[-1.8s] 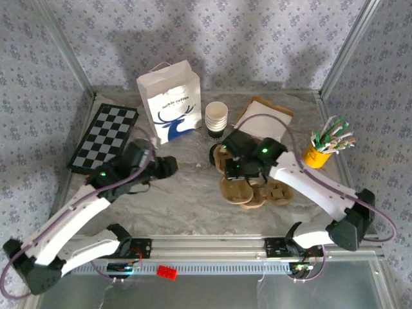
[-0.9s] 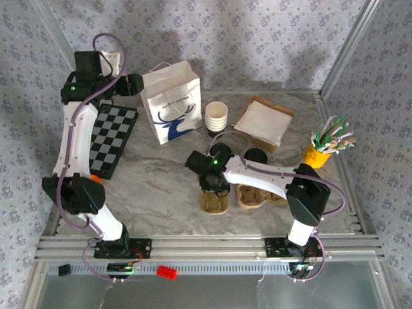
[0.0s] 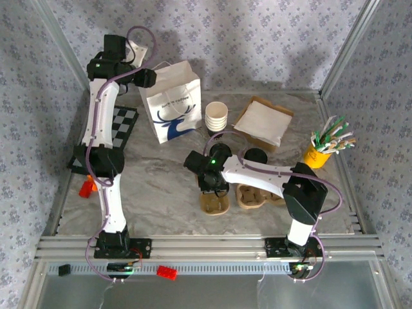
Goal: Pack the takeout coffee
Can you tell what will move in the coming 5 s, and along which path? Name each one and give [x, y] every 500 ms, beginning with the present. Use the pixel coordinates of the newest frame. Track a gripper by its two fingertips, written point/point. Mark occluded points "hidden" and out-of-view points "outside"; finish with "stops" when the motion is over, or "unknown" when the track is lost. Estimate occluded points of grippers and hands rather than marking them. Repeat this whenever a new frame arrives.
white paper bag: [171, 102] [171, 102] [168, 105] [168, 105] [168, 105] [167, 101] [169, 107] [174, 131] [171, 146] [167, 152] [167, 152]
brown pulp cup carrier: [212, 190] [212, 190] [212, 191] [212, 189] [212, 187] [213, 188] [219, 190] [224, 191] [221, 192] [220, 197] [220, 198]
robot's left gripper: [139, 76]/[152, 79] [144, 79]/[151, 81] [155, 90]/[164, 91] [153, 89]/[166, 91] [135, 81]/[150, 84] [144, 87]/[147, 87] [152, 98]/[153, 98] [153, 134]/[154, 133] [146, 152]/[148, 151] [129, 155]/[146, 144] [123, 143]/[142, 134]
robot's right gripper: [210, 189]/[215, 188] [210, 189]/[215, 189] [210, 189]/[214, 189] [211, 187]/[215, 187] [211, 187]/[215, 186] [211, 187]/[215, 186] [217, 187]/[221, 186] [223, 190]/[227, 189] [218, 191]/[223, 190] [217, 195]/[223, 194] [214, 196]/[226, 194]

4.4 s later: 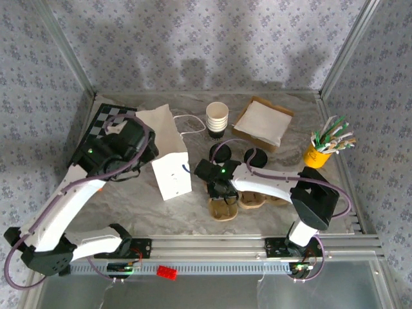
white paper bag: [167, 152] [167, 152] [167, 152] [166, 152] [165, 153] [166, 153] [168, 152] [181, 156] [193, 161] [198, 164] [196, 165]
brown pulp cup carrier: [220, 196] [220, 198] [220, 199] [219, 199] [218, 199] [225, 192] [238, 182] [247, 166] [245, 152] [226, 142] [204, 136]
robot's left gripper: [134, 157]/[149, 149] [120, 145]/[141, 134] [139, 137]/[148, 134] [143, 137]/[144, 137] [142, 139]/[148, 137] [140, 142]/[150, 138] [149, 143]/[151, 142] [161, 147]/[161, 147] [173, 150]/[173, 150] [173, 153]/[180, 151] [174, 152]/[177, 151]
robot's right gripper: [218, 194]/[223, 194] [214, 196]/[226, 194] [212, 197]/[225, 194] [215, 196]/[226, 194] [215, 195]/[222, 193] [217, 190]/[224, 189] [235, 181]/[242, 180] [245, 164]/[252, 164] [243, 148]/[251, 149] [221, 140]/[229, 141] [201, 134]/[208, 134]

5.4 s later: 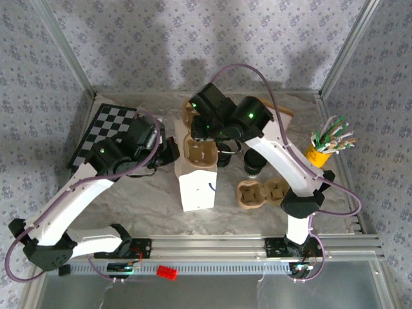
brown pulp cup carrier: [200, 134] [196, 138] [197, 146] [198, 152] [198, 152] [198, 154] [197, 157] [197, 162] stops
robot's left gripper: [176, 151]/[176, 151] [175, 151]/[176, 151] [172, 151]/[172, 151] [166, 151]/[170, 149] [167, 142]/[173, 139] [171, 143]/[173, 143] [170, 142]/[170, 141] [165, 142]/[165, 142] [166, 143]/[166, 142] [165, 144]/[168, 143] [167, 149]/[177, 147]
robot's right gripper: [197, 131]/[204, 132] [193, 133]/[200, 133] [194, 141]/[200, 141] [195, 147]/[202, 147] [195, 149]/[201, 149] [194, 149]/[201, 149] [193, 150]/[200, 150] [195, 158]/[202, 158] stops

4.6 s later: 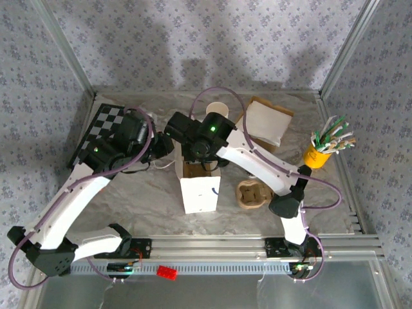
white paper bag: [199, 167] [199, 167] [199, 167] [199, 167] [195, 164] [186, 158] [178, 154] stops
brown pulp cup carrier: [198, 165] [198, 165] [198, 165] [198, 165] [195, 166] [187, 168] [182, 167] stops
robot's left gripper: [166, 145]/[170, 144] [167, 149]/[178, 146] [170, 150]/[180, 148] [173, 148]/[176, 147] [173, 147]/[173, 147] [162, 136]/[162, 136] [150, 138]/[161, 134] [146, 146]/[159, 142] [144, 149]/[158, 145] [140, 149]/[155, 145] [139, 149]/[155, 145]
robot's right gripper: [193, 157]/[202, 156] [194, 157]/[204, 156] [195, 157]/[205, 156] [195, 157]/[205, 155] [192, 155]/[202, 153] [185, 148]/[198, 144] [183, 146]/[202, 138] [222, 143]/[244, 135] [249, 160]/[272, 157] [245, 156]/[267, 156] [247, 157]/[266, 158]

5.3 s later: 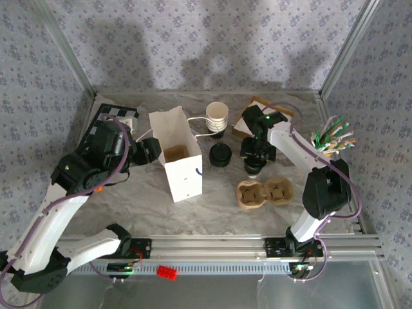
black lidded coffee cup: [255, 162] [250, 162] [245, 163] stops
robot's right gripper: [248, 156]/[266, 159] [244, 154]/[260, 160] [239, 155]/[255, 162] [234, 150]/[255, 160] [239, 153]/[262, 152] [241, 164]/[261, 156] [237, 164]/[256, 155] [236, 164]/[256, 153] [238, 164]/[255, 154] [237, 160]/[255, 156] [233, 160]/[253, 162]

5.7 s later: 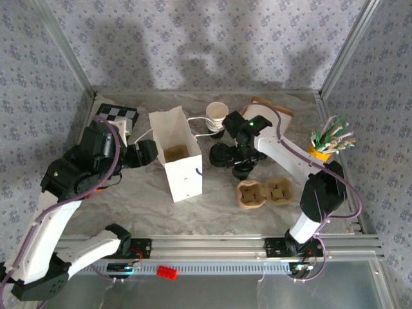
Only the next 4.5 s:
robot's left gripper: [133, 150]/[153, 147] [133, 151]/[152, 147] [133, 151]/[152, 147] [133, 151]/[152, 147] [133, 151]/[152, 147] [130, 151]/[149, 146] [138, 159]/[155, 153] [155, 153]/[171, 149] [155, 151]/[161, 150] [148, 153]/[154, 152]
robot's right gripper: [233, 164]/[255, 159] [236, 164]/[256, 158] [235, 163]/[255, 158] [235, 164]/[253, 159] [235, 164]/[252, 160] [235, 162]/[250, 159] [237, 162]/[254, 160] [239, 159]/[256, 158] [238, 161]/[257, 159] [231, 159]/[250, 157]

